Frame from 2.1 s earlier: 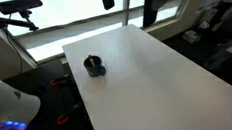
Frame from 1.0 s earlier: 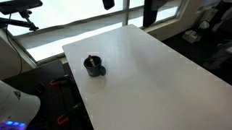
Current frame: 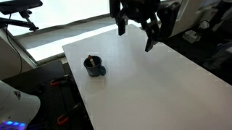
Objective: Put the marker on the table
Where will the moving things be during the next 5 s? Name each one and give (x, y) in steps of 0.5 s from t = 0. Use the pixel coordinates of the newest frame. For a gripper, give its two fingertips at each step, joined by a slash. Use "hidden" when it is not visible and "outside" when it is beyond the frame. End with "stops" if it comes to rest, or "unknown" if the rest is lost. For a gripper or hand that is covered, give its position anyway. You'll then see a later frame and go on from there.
gripper: (149, 49)/(124, 35) (137, 50)/(113, 36) (96, 33)/(72, 19) (83, 41)/(60, 25) (83, 43)/(60, 27) (80, 44)/(59, 29) (79, 51)/(59, 37) (77, 56)/(59, 42) (78, 55)/(60, 41) (86, 43)/(70, 31) (90, 46)/(77, 36)

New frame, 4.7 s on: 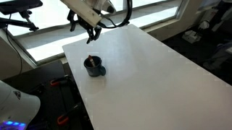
gripper: (88, 43)/(73, 32) (91, 50)/(78, 40) (91, 54)/(79, 43) (92, 57)/(81, 46) (94, 59)/(83, 48) (95, 59)/(84, 49) (103, 61)/(90, 53) (103, 62)/(88, 57) (101, 64)/(86, 61) stops

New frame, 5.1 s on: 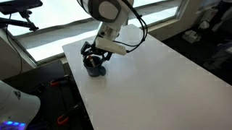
marker with red cap: (93, 64) (90, 63) (89, 62) stops
gripper: (100, 64)/(85, 62) (96, 65)/(82, 62) (95, 64)/(81, 62) (95, 61)/(80, 59) (93, 56)/(77, 53) (87, 59)/(72, 56) (86, 61)/(71, 58) (87, 58)/(72, 55) (87, 56)/(72, 54) (87, 58)/(73, 55) (88, 60)/(75, 58)

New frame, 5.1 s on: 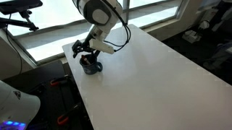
dark blue mug: (90, 65) (90, 65) (90, 65) (90, 65) (90, 65) (90, 65) (90, 65) (90, 67) (87, 69) stops
gripper: (89, 60)/(75, 58) (89, 60)/(75, 58) (89, 60)/(75, 58) (89, 60)/(75, 58) (89, 60)/(75, 58) (89, 60)/(75, 58) (87, 61)/(78, 59) (85, 59)/(81, 59) (85, 58)/(83, 58) stops

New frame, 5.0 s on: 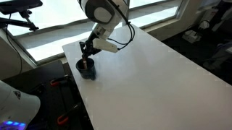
marker with red cap: (86, 66) (86, 63) (90, 56) (94, 49) (100, 48) (104, 54) (108, 60) (110, 65) (111, 68) (111, 71) (112, 72)
gripper: (86, 58)/(84, 58) (87, 56)/(84, 55) (90, 47)/(88, 47) (96, 39)/(94, 38) (101, 36)/(98, 36) (107, 41)/(105, 40) (112, 50)/(110, 50) (112, 59)/(110, 59) (112, 63)/(110, 62) stops

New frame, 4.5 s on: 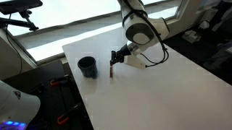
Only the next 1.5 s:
gripper: (113, 64)/(111, 63) (113, 64)/(111, 63) (114, 64)/(110, 63) (118, 65)/(108, 63)

